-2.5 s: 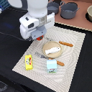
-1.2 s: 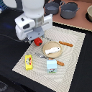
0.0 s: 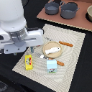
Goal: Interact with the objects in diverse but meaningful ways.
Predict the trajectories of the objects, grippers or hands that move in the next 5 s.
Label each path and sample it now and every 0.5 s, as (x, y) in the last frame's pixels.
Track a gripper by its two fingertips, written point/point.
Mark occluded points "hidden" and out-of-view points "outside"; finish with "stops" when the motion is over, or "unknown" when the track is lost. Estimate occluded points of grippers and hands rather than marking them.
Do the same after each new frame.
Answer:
yellow butter box: (29, 62) (29, 62) (29, 62) (29, 62) (29, 63) (38, 58) (49, 43) (59, 27) (66, 19) (65, 18) (62, 25)
gripper: (20, 51)/(25, 50) (24, 55)/(29, 54) (24, 61)/(29, 61) (24, 65)/(29, 65) (25, 66)/(30, 66) (34, 62)/(39, 62) (46, 45)/(52, 44) (58, 27)/(64, 26) (65, 18)/(70, 17) (66, 18)/(69, 16) (63, 26)/(65, 24)

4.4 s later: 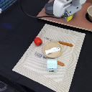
yellow butter box: (66, 17) (62, 24) (61, 27) (59, 30) (59, 31) (59, 31) (59, 31) (59, 31) hidden hidden hidden
gripper: (66, 17)/(69, 15) (64, 24)/(66, 22) (61, 31)/(63, 28) (64, 30)/(66, 28) (69, 22)/(71, 20) (71, 21)/(74, 19) (69, 23)/(74, 22) (65, 28)/(71, 28) (58, 36)/(64, 37) (52, 44)/(58, 45) (54, 49)/(59, 51)

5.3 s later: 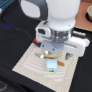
light blue milk carton: (52, 66) (52, 66) (52, 66) (52, 66) (52, 66) (49, 65) (48, 63) (41, 61) (35, 59) (29, 58) (22, 56)
gripper: (55, 52)/(60, 54) (53, 54)/(58, 55) (51, 56)/(56, 57) (49, 58)/(54, 59) (46, 61)/(51, 63) (46, 62)/(51, 63) (46, 60)/(51, 61) (38, 57)/(43, 58) (31, 56)/(36, 57) (25, 54)/(30, 56) (19, 53)/(24, 55)

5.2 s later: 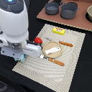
light blue milk carton: (20, 56) (17, 55) (17, 56) (17, 57) (17, 57) stops
gripper: (17, 53)/(22, 54) (13, 53)/(19, 53) (13, 55)/(18, 53) (15, 55)/(19, 53) (17, 45)/(22, 42) (27, 33)/(30, 30) (37, 31)/(40, 28) (38, 35)/(42, 33) (38, 36)/(41, 34) (38, 38)/(41, 36) (37, 41)/(40, 38)

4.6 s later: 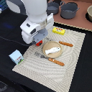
red toy tomato: (38, 42) (39, 42) (39, 42) (40, 41) (41, 42) (43, 49) (43, 59) (42, 64) (41, 66) stops
gripper: (38, 39)/(41, 36) (36, 42)/(39, 39) (37, 42)/(40, 40) (37, 42)/(40, 39) (38, 41)/(42, 38) (39, 48)/(44, 46) (40, 60)/(45, 58) (37, 66)/(43, 64) (37, 66)/(42, 65) (43, 63)/(48, 61) (55, 51)/(59, 47)

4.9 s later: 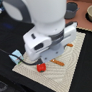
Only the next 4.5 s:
white toy fish: hidden (53, 50) (53, 50) (53, 50) (53, 50) (53, 51) (53, 51) (54, 48) (57, 44) (59, 42)
gripper: (51, 54)/(56, 51) (59, 48)/(61, 43) (60, 47)/(59, 43) (58, 47)/(57, 43) (56, 49)/(55, 45) (55, 50)/(54, 46) (55, 51)/(54, 47) (57, 49)/(55, 45) (61, 42)/(59, 38) (64, 43)/(64, 38)

